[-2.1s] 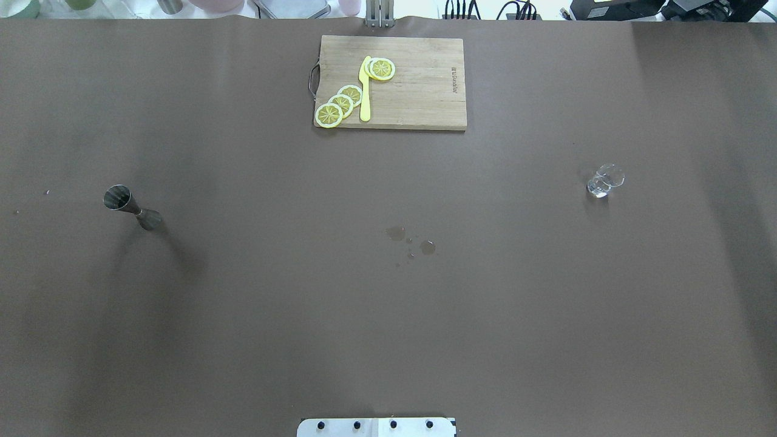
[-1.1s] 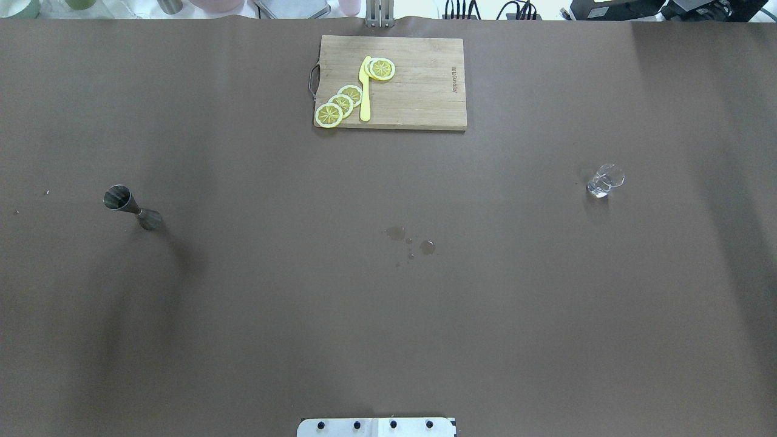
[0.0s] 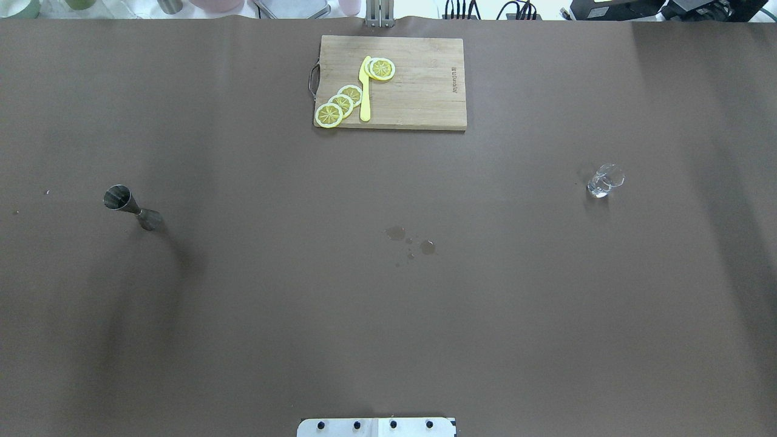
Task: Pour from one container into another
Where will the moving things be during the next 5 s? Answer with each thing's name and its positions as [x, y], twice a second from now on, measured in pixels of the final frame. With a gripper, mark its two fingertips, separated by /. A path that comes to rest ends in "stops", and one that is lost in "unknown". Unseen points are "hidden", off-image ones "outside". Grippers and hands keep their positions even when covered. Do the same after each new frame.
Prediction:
robot's left gripper: outside outside outside outside outside outside outside outside/[34, 184] [2, 219]/[57, 199] [11, 242]/[61, 232] [85, 252]/[131, 232]
robot's right gripper: outside outside outside outside outside [774, 150]/outside [735, 155]/[767, 134] [690, 177]/[722, 157] [673, 205]/[696, 178] [659, 214]/[675, 180] [651, 208]/[664, 174]

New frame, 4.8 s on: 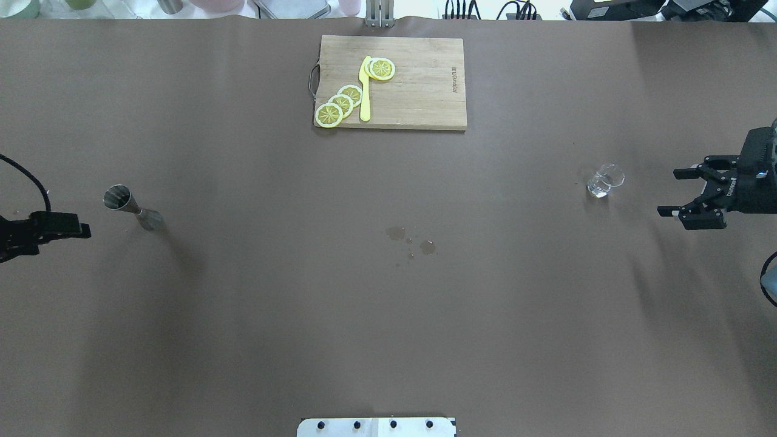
robot's left gripper: [64, 249]/[111, 230] [108, 262]/[155, 247] [107, 268]/[156, 258] [99, 261]/[145, 252] [97, 257]/[143, 250] [100, 253]/[146, 246] [111, 249]/[157, 242] [101, 236]/[147, 228] [110, 227]/[155, 220] [123, 223]/[167, 215] [120, 219]/[164, 211]
robot's right gripper: [652, 209]/[666, 175] [648, 207]/[659, 171] [652, 211]/[661, 174] [644, 192]/[655, 156] [638, 182]/[653, 148] [628, 188]/[642, 156] [614, 192]/[630, 160] [600, 192]/[616, 160] [592, 197]/[609, 165] [590, 199]/[606, 167] [586, 197]/[601, 168]

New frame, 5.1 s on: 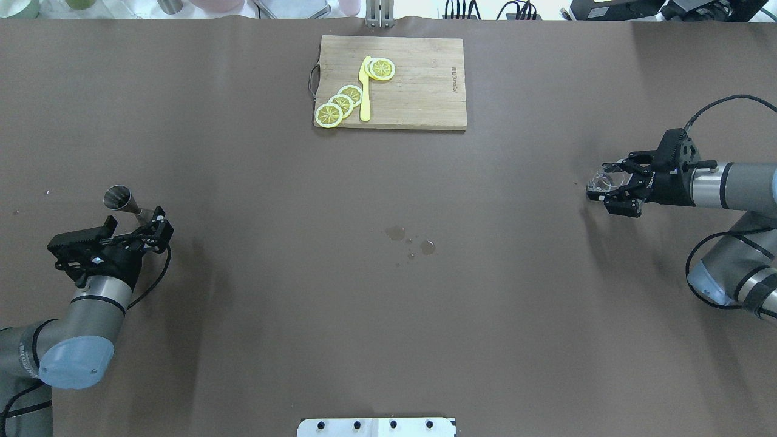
steel jigger: [134, 209] [134, 209] [134, 209] [134, 209] [134, 209] [134, 209] [133, 207] [133, 203] [148, 197] [176, 187] [211, 165]
small clear glass cup: [605, 182] [605, 182] [605, 182] [605, 182] [604, 180] [600, 171] [597, 160] [594, 147] [597, 139] [601, 136] [604, 133]
robot's left gripper: [118, 218]/[162, 210] [108, 212]/[154, 204] [110, 209]/[155, 202] [120, 204]/[154, 198] [131, 200]/[156, 197] [131, 201]/[154, 197] [134, 199]/[152, 197] [135, 195]/[145, 194] [148, 195]/[159, 194] [180, 181]/[191, 182] [234, 143]/[245, 146]
robot's right gripper: [585, 196]/[599, 169] [586, 196]/[599, 170] [587, 196]/[600, 171] [587, 194]/[599, 171] [586, 189]/[595, 173] [582, 183]/[591, 166] [574, 167]/[582, 148] [573, 156]/[578, 136] [582, 149]/[587, 129] [584, 146]/[589, 126] [586, 138]/[591, 118]

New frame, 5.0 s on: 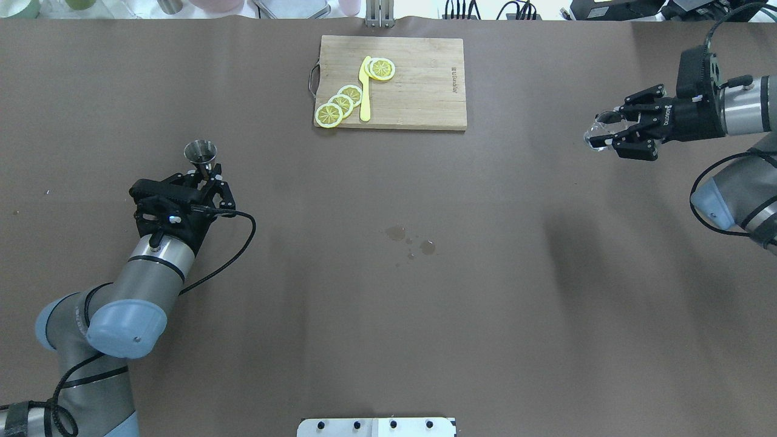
steel jigger: [208, 166] [272, 130] [293, 127] [306, 126] [310, 118] [308, 109] [313, 119] [324, 123] [353, 146] [362, 155] [376, 159]
small clear glass cup: [603, 132] [612, 142] [622, 141] [631, 136] [639, 133] [641, 133] [642, 132] [638, 128] [635, 126] [635, 122] [626, 116]
robot's left gripper: [232, 145]/[243, 148] [273, 126]/[284, 130] [289, 125]/[300, 131] [306, 127]/[316, 132] [312, 124]/[322, 130] [307, 106]/[317, 113] [312, 121]/[321, 127] [321, 119]/[330, 126] [353, 144]/[361, 152] [368, 156]/[376, 165] [381, 161]/[387, 171]
robot's right gripper: [586, 138]/[591, 118] [594, 153]/[597, 131] [605, 158]/[605, 134] [613, 150]/[613, 126] [621, 147]/[622, 123] [623, 147]/[624, 122] [625, 148]/[626, 123] [620, 143]/[622, 118] [617, 141]/[619, 116] [615, 137]/[618, 111] [602, 130]/[605, 104]

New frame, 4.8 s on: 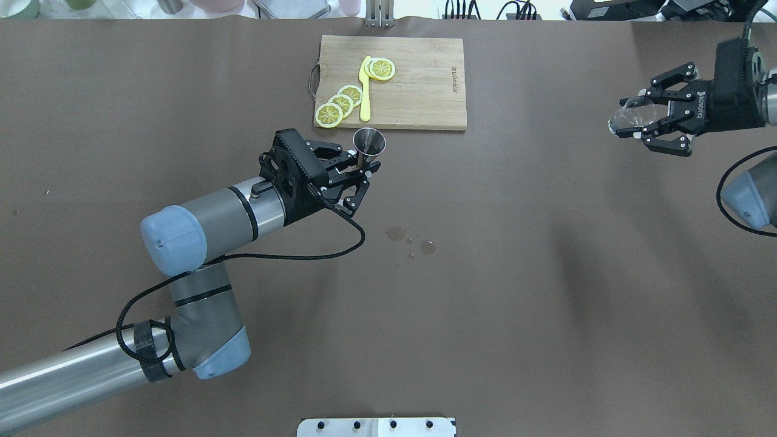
steel jigger: [367, 154] [394, 170] [399, 175] [395, 175] [391, 177] stops
small clear glass cup: [633, 118] [612, 111] [588, 116] [524, 153] [496, 165] [487, 169] [474, 161] [466, 159] [457, 157] [449, 156] [440, 158]
robot's left gripper: [375, 157]/[381, 166] [399, 168]/[403, 179] [403, 175]/[407, 186] [401, 178]/[405, 188] [397, 181]/[402, 191] stops
robot's right gripper: [608, 131]/[611, 105] [594, 128]/[597, 100] [567, 138]/[567, 109] [513, 172]/[512, 141] [482, 189]/[482, 158] [472, 194]/[475, 164] [460, 189]/[463, 159] [453, 183]/[457, 154] [449, 180]/[455, 151] [439, 185]/[444, 157] [432, 186]/[437, 156]

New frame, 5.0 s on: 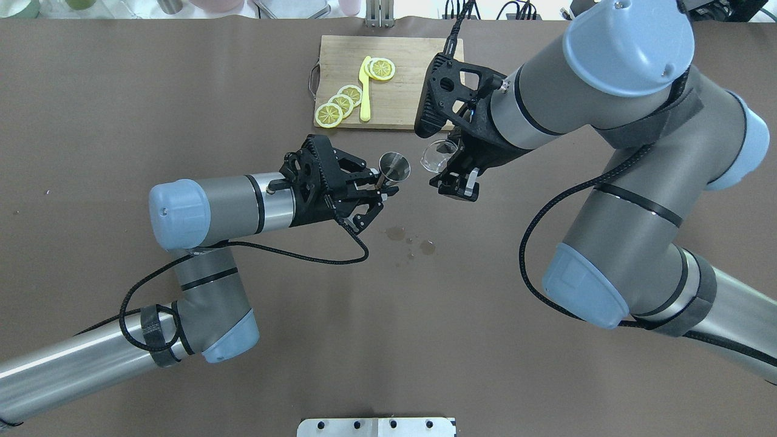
small clear glass cup: [441, 158] [427, 157] [426, 155] [429, 156] [431, 163] [427, 167] [423, 161] [422, 158] [424, 160] hidden hidden
robot's right gripper: [432, 186]/[438, 156] [421, 186]/[426, 156] [421, 184]/[426, 155] [426, 183]/[431, 154] [428, 188]/[431, 157] [419, 184]/[422, 154] [417, 177]/[418, 147] [420, 171]/[420, 140] [424, 175]/[422, 144] [420, 176]/[417, 146] [418, 173]/[415, 143]

